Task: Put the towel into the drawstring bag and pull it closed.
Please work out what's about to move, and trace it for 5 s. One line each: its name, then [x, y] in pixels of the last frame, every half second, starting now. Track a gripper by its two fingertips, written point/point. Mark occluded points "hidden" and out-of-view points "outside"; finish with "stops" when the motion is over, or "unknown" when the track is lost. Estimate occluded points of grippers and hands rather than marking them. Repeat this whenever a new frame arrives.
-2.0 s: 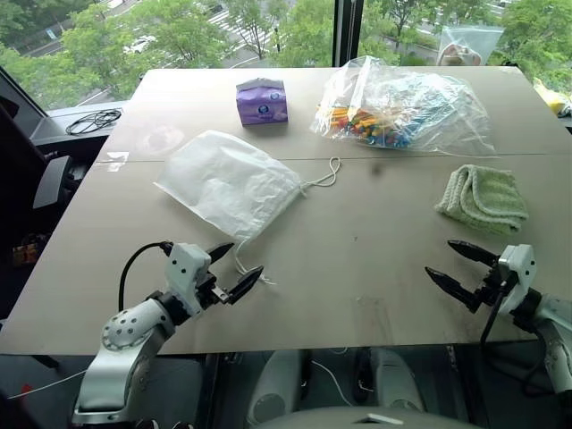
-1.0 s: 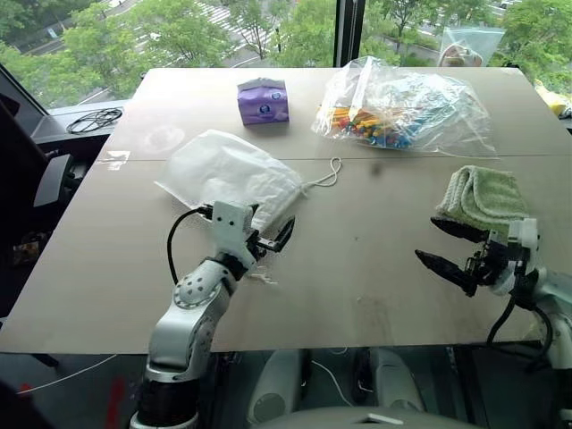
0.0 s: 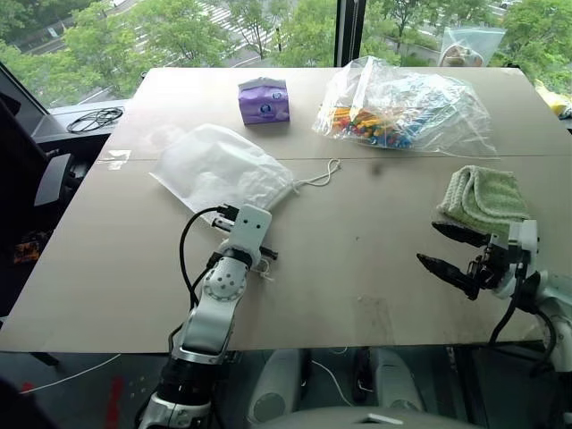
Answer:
white drawstring bag: [223, 177] [218, 173] [211, 169] [204, 165] [202, 157] [212, 142] [232, 142] [253, 147] [268, 145] [282, 147] [293, 145]
green folded towel: [483, 200] [483, 200] [483, 200] [483, 200] [483, 200] [483, 202] [484, 207] [477, 211] [447, 209] [409, 208] [338, 208]
left gripper: [238, 209]/[264, 220] [238, 204]/[254, 211] [235, 198]/[243, 201] [229, 192]/[235, 194] [226, 179]/[231, 181] [234, 142]/[239, 144] [243, 122]/[248, 124] [253, 125]/[258, 128] [264, 118]/[268, 121] [277, 122]/[280, 125] [285, 129]/[288, 132]
right gripper: [416, 254]/[432, 223] [417, 252]/[434, 222] [418, 251]/[436, 221] [420, 248]/[439, 219] [424, 223]/[451, 200] [458, 201]/[491, 187] [472, 202]/[497, 191] [473, 208]/[482, 201] [447, 210]/[452, 204] [411, 210]/[415, 205] [344, 210]/[349, 197]

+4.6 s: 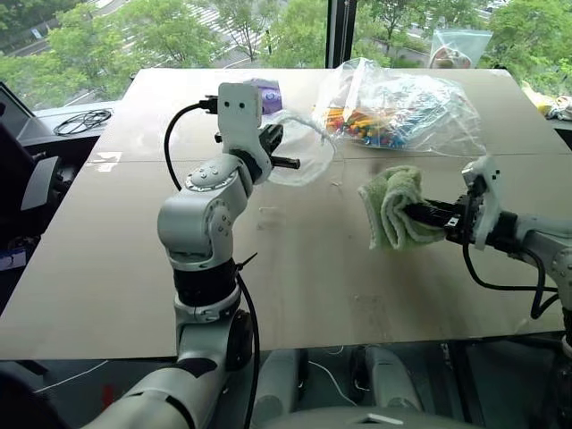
white drawstring bag: [284, 147] [295, 145] [288, 134] [282, 135] [310, 125] [313, 135] [313, 143] [306, 141] [301, 136] [345, 111] [335, 123]
green folded towel: [400, 208] [323, 207] [321, 177] [316, 186] [339, 167] [336, 167] [329, 168] [327, 164] [322, 159] [341, 145] [342, 154]
left gripper: [280, 124]/[283, 127] [286, 131]/[289, 133] [298, 159]/[301, 163] [316, 163]/[319, 165] [331, 161]/[333, 164] [354, 156]/[357, 159] [330, 132]/[333, 135] [323, 135]/[325, 138] [333, 144]/[336, 147] [340, 158]/[342, 161] [332, 139]/[334, 142]
right gripper: [403, 210]/[407, 205] [329, 210]/[334, 195] [323, 168]/[326, 162] [321, 186]/[325, 181] [352, 158]/[357, 153] [347, 159]/[352, 155] [329, 153]/[334, 148] [309, 180]/[315, 174] [314, 178]/[319, 173] [340, 152]/[346, 147] [324, 164]/[332, 157]

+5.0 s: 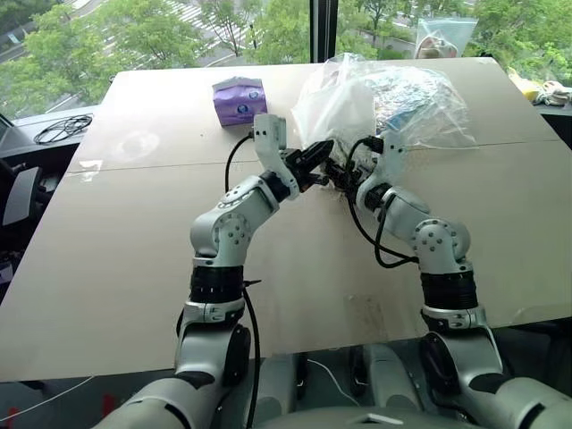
white drawstring bag: [335, 123] [329, 128] [328, 128] [315, 133] [311, 137] [310, 139] [312, 139] [313, 137] [317, 118] [329, 81] [333, 80]
green folded towel: [342, 154] [337, 159] [338, 161] [336, 155] [330, 157] [329, 158] [331, 158] [325, 157] [315, 122] [324, 90] [333, 108]
left gripper: [332, 139]/[334, 142] [324, 126]/[325, 129] [325, 127]/[327, 130] [317, 134]/[319, 137] [296, 146]/[304, 153] [281, 170]/[294, 182] [303, 181]/[316, 193] [290, 155]/[293, 157] [205, 112]/[209, 112] [150, 43]/[156, 43] [111, 0]/[116, 0]
right gripper: [324, 164]/[332, 157] [348, 174]/[377, 163] [345, 203]/[371, 181] [368, 169]/[386, 156] [377, 154]/[385, 150] [377, 151]/[382, 148] [377, 149]/[382, 147] [383, 148]/[389, 146] [428, 97]/[433, 96] [475, 62]/[480, 61] [510, 19]/[516, 18]

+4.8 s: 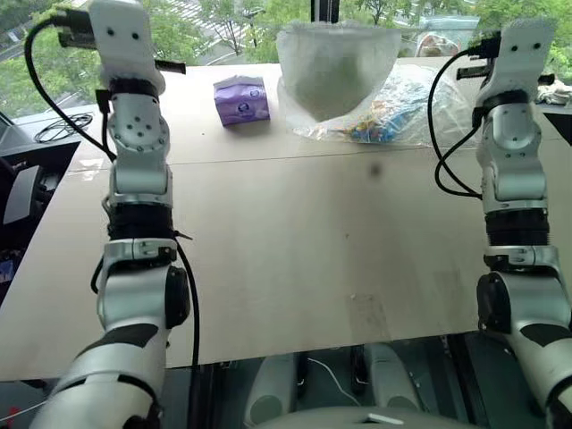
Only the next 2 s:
white drawstring bag: [336, 76] [328, 86] [338, 116] [338, 147] [336, 164]
green folded towel: [331, 89] [336, 136] [340, 137] [339, 156] [337, 174]
left gripper: [114, 0]/[120, 0] [105, 0]/[111, 0] [126, 87]/[132, 87] [128, 108]/[153, 109] [210, 173]/[234, 193]
right gripper: [505, 31]/[510, 30] [518, 0]/[524, 0] [508, 95]/[513, 96] [480, 114]/[507, 112] [431, 207]/[456, 187]

